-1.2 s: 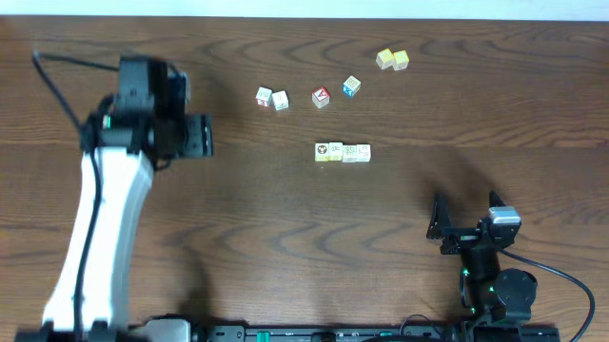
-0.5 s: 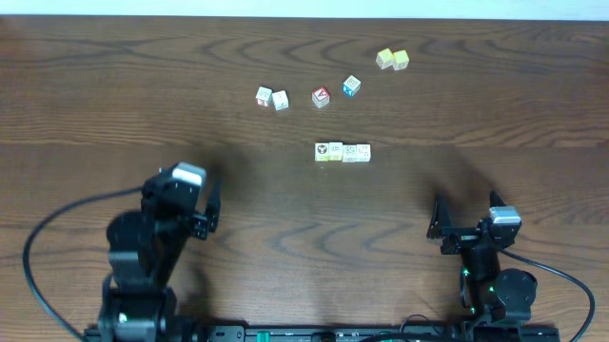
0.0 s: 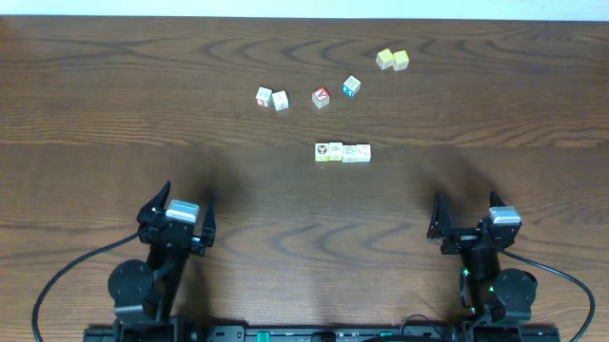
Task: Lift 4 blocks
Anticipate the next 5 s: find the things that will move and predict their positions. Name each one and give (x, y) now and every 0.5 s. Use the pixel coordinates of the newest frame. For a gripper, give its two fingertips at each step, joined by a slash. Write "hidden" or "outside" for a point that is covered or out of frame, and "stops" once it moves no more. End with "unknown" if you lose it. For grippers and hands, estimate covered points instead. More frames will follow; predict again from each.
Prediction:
robot's left gripper: (171, 184)/(211, 194) (163, 189)/(202, 191) (150, 200)/(186, 193) stops

